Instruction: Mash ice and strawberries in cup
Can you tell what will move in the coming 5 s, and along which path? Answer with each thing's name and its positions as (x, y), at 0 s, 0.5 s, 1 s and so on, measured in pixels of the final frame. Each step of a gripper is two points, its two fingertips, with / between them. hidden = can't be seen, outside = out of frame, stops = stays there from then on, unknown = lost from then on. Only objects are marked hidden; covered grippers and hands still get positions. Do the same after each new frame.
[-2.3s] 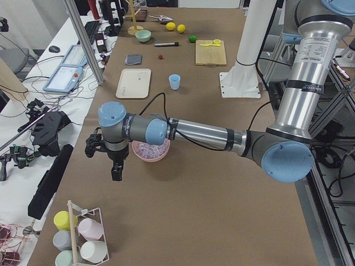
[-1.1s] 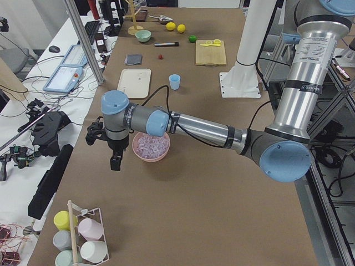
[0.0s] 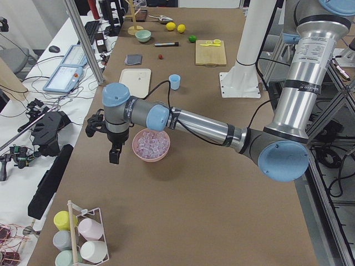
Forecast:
clear ice cube: (150, 151) (150, 151) (150, 151) (150, 151) (150, 151) (150, 151) (149, 148) (147, 144) (146, 141) hidden hidden
robot's left gripper: (116, 163)/(122, 146) (118, 163)/(124, 145) (126, 148)/(133, 133) (141, 144)/(150, 132) (149, 148)/(158, 137) (153, 151)/(162, 140) (153, 152)/(161, 142) (154, 147)/(158, 143) (151, 143)/(154, 140) (144, 124)/(146, 121) (143, 95)/(145, 92)

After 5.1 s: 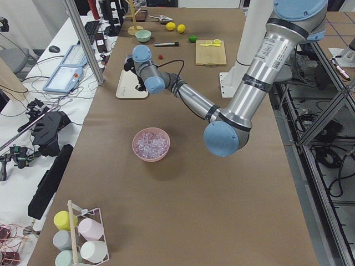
robot's left gripper: (144, 90)/(147, 88) (155, 75)/(157, 73) (165, 71)/(167, 69) (169, 73)/(171, 71) (170, 75)/(172, 72) (164, 77)/(171, 67) (152, 80)/(160, 71) (138, 90)/(149, 81) (136, 110)/(149, 102) (141, 128)/(154, 119) (143, 143)/(155, 134)

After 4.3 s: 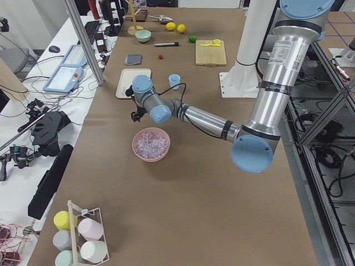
robot's left gripper: (139, 121)/(152, 113) (143, 137)/(155, 128) (143, 146)/(155, 137) (147, 145)/(157, 135) (148, 147)/(157, 137) (150, 148)/(160, 138) (151, 147)/(161, 138) (154, 142)/(158, 138) (154, 136)/(154, 135) (152, 138)/(155, 136) (151, 142)/(160, 134)

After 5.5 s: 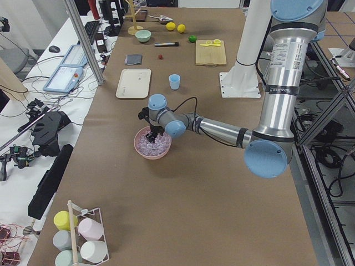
robot's left gripper: (153, 142)/(161, 136) (153, 143)/(161, 136) (153, 143)/(160, 137) (154, 144)/(160, 139) (155, 141)/(158, 138) (151, 128)/(154, 125) (152, 103)/(155, 99) (160, 82)/(162, 79) (169, 74)/(171, 71) (173, 76)/(175, 73) (173, 79)/(175, 76)

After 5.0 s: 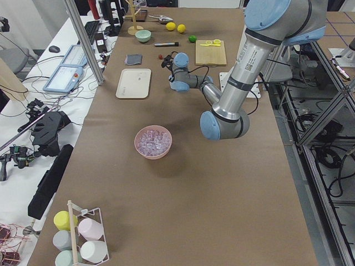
robot's left gripper: (173, 79)/(175, 76) (172, 78)/(176, 73) (161, 79)/(169, 68) (150, 92)/(160, 82) (145, 111)/(157, 102) (147, 134)/(158, 124) (147, 147)/(157, 137) (145, 144)/(154, 135) (148, 143)/(157, 134) (152, 143)/(161, 135) (153, 143)/(161, 136)

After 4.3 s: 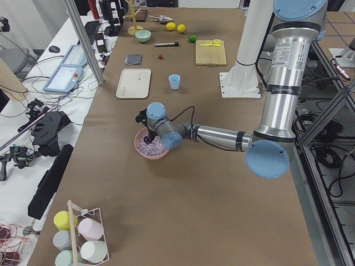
robot's left gripper: (150, 143)/(159, 134) (153, 143)/(162, 135) (153, 143)/(158, 139) (150, 143)/(154, 139) (146, 126)/(150, 123) (148, 100)/(151, 96) (156, 83)/(159, 79) (167, 76)/(169, 72) (173, 75)/(176, 71) stops

